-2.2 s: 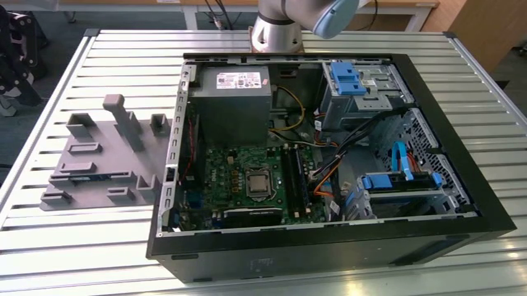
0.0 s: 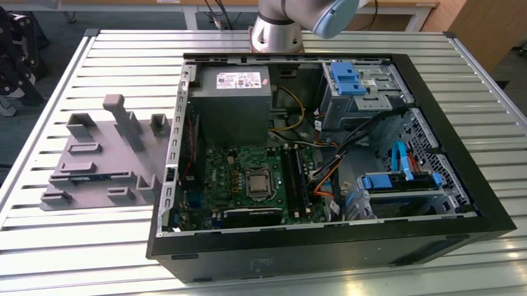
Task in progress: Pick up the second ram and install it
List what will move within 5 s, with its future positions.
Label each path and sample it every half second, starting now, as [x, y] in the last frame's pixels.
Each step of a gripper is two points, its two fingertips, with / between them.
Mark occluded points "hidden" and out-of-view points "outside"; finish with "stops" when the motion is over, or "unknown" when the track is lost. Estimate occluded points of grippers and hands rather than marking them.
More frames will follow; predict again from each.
gripper: [38, 106]/[38, 107] [40, 108]/[40, 109] [42, 107]/[42, 108] [44, 104]/[44, 104] [40, 105]/[40, 105] [40, 105]/[40, 106] [40, 105]/[40, 106] [38, 105]/[38, 106] [35, 105]/[33, 109] [36, 106]/[32, 113] [37, 109]/[31, 120]

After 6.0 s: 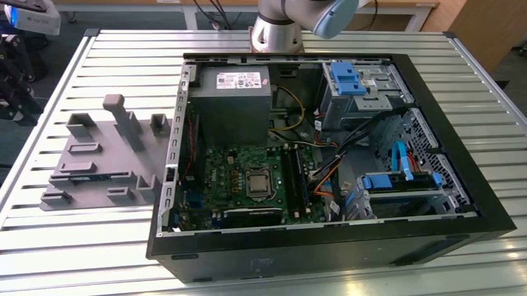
gripper: [38, 115]/[33, 126] [40, 116]/[35, 128] [43, 116]/[37, 131] [46, 119]/[40, 135] [47, 122]/[41, 137] [48, 122]/[42, 137] [49, 123]/[43, 138] stops

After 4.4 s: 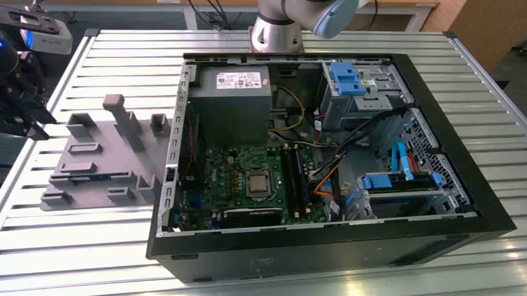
gripper: [51, 125]/[45, 140] [51, 126]/[46, 141] [52, 127]/[47, 142] [53, 128]/[47, 143] [55, 130]/[49, 145] [56, 132]/[51, 147] [58, 134]/[53, 149] [60, 137]/[55, 152] [64, 138]/[59, 153] [65, 141]/[59, 155] [66, 143]/[61, 157]

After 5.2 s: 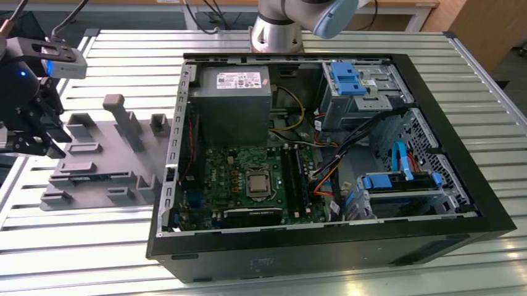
gripper: [67, 143]/[61, 158] [68, 145]/[63, 159] [69, 148]/[64, 162] [71, 150]/[65, 164] [72, 152]/[67, 166] [74, 154]/[69, 168] [75, 156]/[70, 170] [76, 156]/[71, 170] [76, 156]/[71, 170] [77, 158]/[72, 172] [79, 160]/[74, 174]

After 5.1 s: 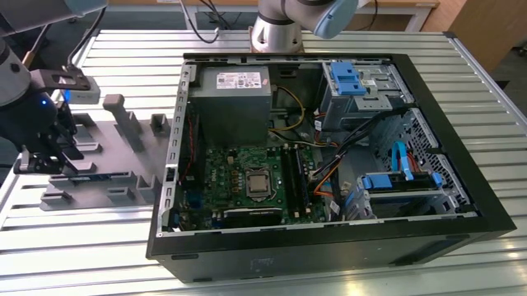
gripper: [79, 160]/[74, 174] [80, 162]/[76, 175] [82, 163]/[77, 177] [84, 165]/[79, 179] [85, 167]/[81, 181] [87, 169]/[83, 182] [88, 170]/[84, 183] [88, 173]/[85, 182] stops

